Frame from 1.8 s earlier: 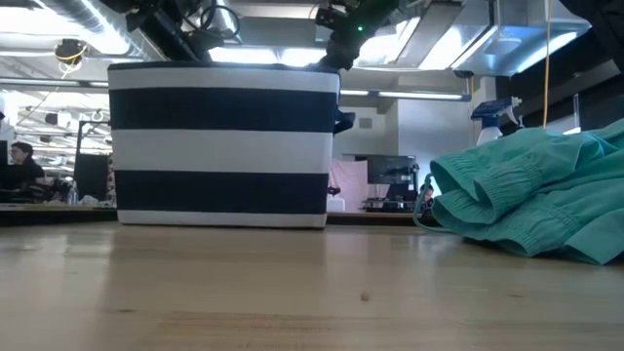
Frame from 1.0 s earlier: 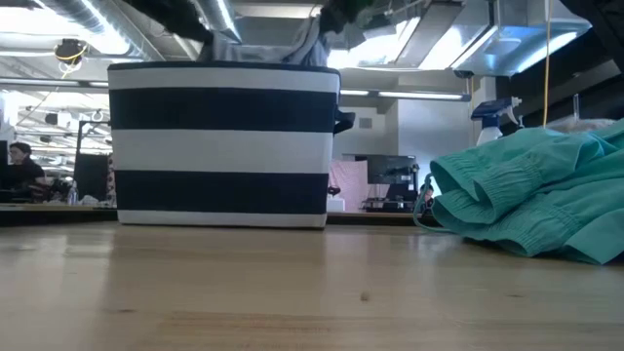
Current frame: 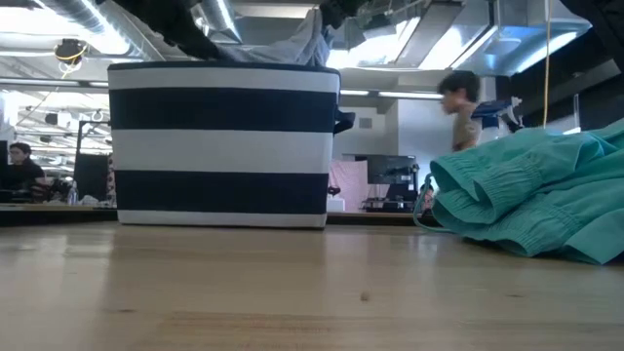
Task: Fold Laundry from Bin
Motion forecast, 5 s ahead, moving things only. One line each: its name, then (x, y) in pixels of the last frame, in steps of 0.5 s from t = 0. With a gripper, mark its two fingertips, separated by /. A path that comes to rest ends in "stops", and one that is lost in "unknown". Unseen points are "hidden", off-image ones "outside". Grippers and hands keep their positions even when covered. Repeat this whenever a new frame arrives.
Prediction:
gray garment: (273, 86) (302, 93) (295, 78) (286, 72) (278, 66) (273, 63) (278, 63) (283, 63) (282, 63) (280, 63) (274, 67)
robot's left gripper: (221, 60)/(216, 52) (220, 57)/(214, 51) (244, 38)/(246, 37) (247, 53)/(241, 45) (260, 46)/(245, 32) (272, 56)/(254, 41) (278, 56)/(259, 40) (273, 38)/(252, 25) (275, 48)/(259, 41) (277, 55)/(260, 49) (255, 23)/(255, 23)
robot's right gripper: (316, 17)/(317, 17) (318, 18)/(318, 18) (296, 1)/(296, 1) outside outside outside outside outside outside outside (302, 3)/(302, 3)

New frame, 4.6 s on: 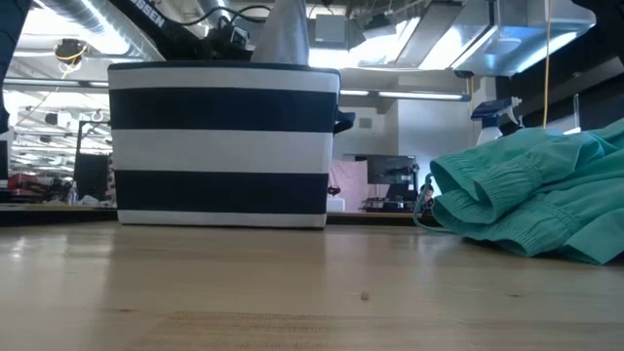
gray garment: (280, 63) (273, 68) (265, 73) hidden hidden hidden hidden hidden hidden hidden hidden
robot's left gripper: (276, 54)/(265, 50) (249, 11)/(248, 11) (241, 28)/(241, 28) (224, 80)/(224, 80) (223, 129)/(223, 129) (222, 113)/(223, 116) (248, 23)/(246, 23) (276, 2)/(268, 0) outside outside (300, 16)/(287, 13)
robot's right gripper: outside (303, 2)/(303, 2) (284, 2)/(284, 2) (278, 60)/(278, 59) (298, 102)/(298, 100) (309, 100)/(310, 88) (353, 19)/(357, 15) (426, 37)/(426, 43) (522, 94)/(531, 100) (574, 126)/(598, 127) (509, 115)/(528, 128)

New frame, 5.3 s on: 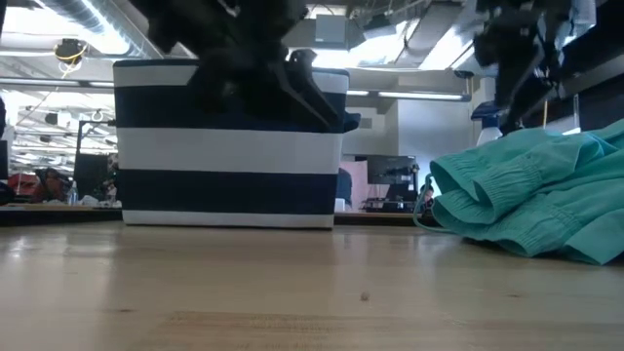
teal shorts: (544, 192) (544, 192) (544, 192) (543, 194) (542, 196) (536, 183) (524, 147) (516, 129) (510, 124) (490, 125) (467, 125)
robot's left gripper: (333, 109)/(321, 116) (346, 104)/(337, 110) (344, 106)/(335, 111) (344, 103)/(333, 106) (343, 100)/(331, 103) (342, 101)/(330, 105) (358, 72)/(350, 79) (383, 43)/(379, 51) (396, 38)/(401, 36) (393, 52)/(398, 49) (387, 80)/(391, 79)
robot's right gripper: (498, 101)/(509, 119) (504, 101)/(492, 111) (546, 146)/(513, 147) (620, 198)/(542, 191) outside/(541, 224) (544, 233)/(540, 230) (474, 99)/(473, 97) (451, 46)/(450, 46) (448, 44)/(447, 44) (411, 5)/(411, 5) outside

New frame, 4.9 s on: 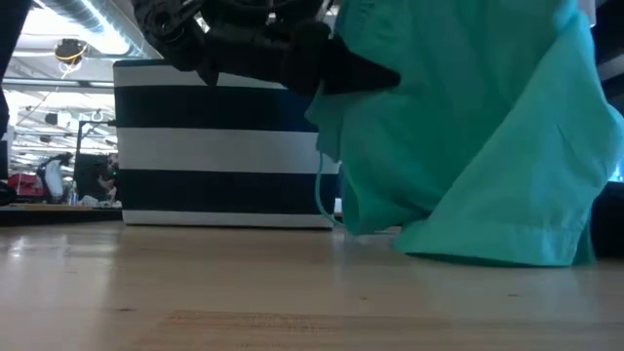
teal shorts: (468, 129) (458, 122) (427, 154) (386, 167) (372, 180) (358, 179) (350, 185) (343, 191) (356, 182) stops
robot's left gripper: (388, 71)/(394, 69) (387, 72)/(387, 73) outside (264, 15)/(263, 15) (298, 119)/(297, 120) (318, 105)/(318, 106) (310, 105)/(310, 106) (296, 138)/(295, 139) (295, 141)/(294, 142) stops
robot's right gripper: outside outside outside outside (395, 42)/(395, 41) (392, 68)/(392, 67) (386, 100)/(386, 98) (390, 152)/(390, 147) (386, 48)/(390, 52) (348, 18)/(352, 41) (332, 66)/(339, 93)

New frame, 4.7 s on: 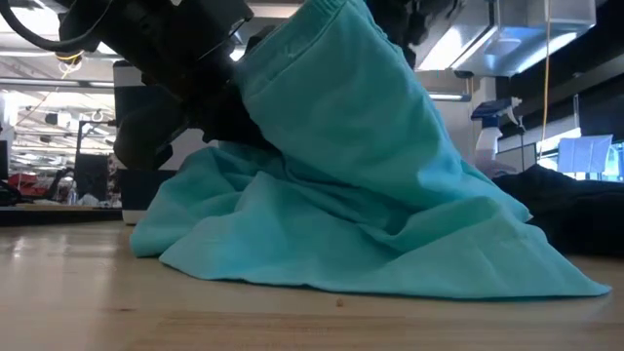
teal shorts: (357, 179) (356, 183) (353, 185) (340, 184) (283, 181) (238, 178) (224, 177) (218, 179) (215, 187) (215, 199) (199, 209)
robot's left gripper: (293, 144)/(292, 145) (298, 136)/(292, 143) (302, 127)/(288, 146) (296, 104)/(276, 125) (264, 88)/(245, 102) (242, 78)/(216, 85) (219, 90)/(169, 101) (176, 84)/(123, 94) (167, 70)/(127, 81) (206, 17)/(178, 16) (266, 109)/(232, 109)
robot's right gripper: (336, 44)/(343, 67) (329, 88)/(337, 115) (324, 100)/(326, 117) (328, 75)/(327, 78) (324, 73)/(324, 74) (310, 55)/(310, 56) (308, 52)/(308, 53) outside (268, 11)/(268, 12) (269, 51)/(269, 52) (275, 55)/(273, 65)

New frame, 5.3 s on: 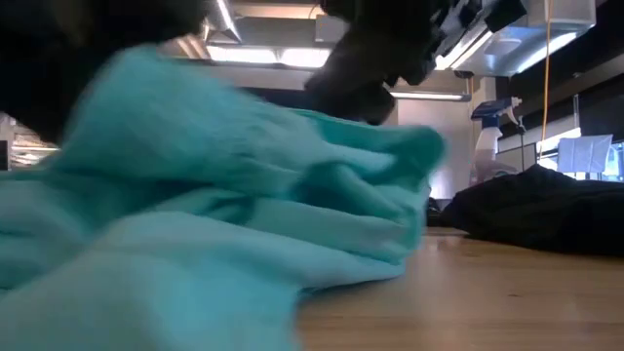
teal shorts: (190, 214) (181, 218) (179, 214) (183, 214) (195, 214) (195, 214) (220, 214) (246, 213) (261, 211) (266, 207) (276, 205)
robot's left gripper: (195, 172)/(131, 178) (177, 187)/(115, 204) (192, 102)/(161, 97) (123, 129)/(23, 149) (60, 160)/outside (68, 184)/outside (176, 167)/(133, 235) (219, 159)/(186, 221) (237, 168)/(205, 227) (249, 178)/(227, 221) (244, 195)/(242, 199)
robot's right gripper: (303, 74)/(298, 107) (314, 183)/(320, 208) (320, 192)/(327, 214) (315, 210)/(326, 218) (304, 171)/(316, 184) (285, 134)/(298, 150) (285, 137)/(298, 151) (279, 175)/(293, 184) (234, 211)/(252, 216) (217, 189)/(235, 198) (268, 147)/(279, 161)

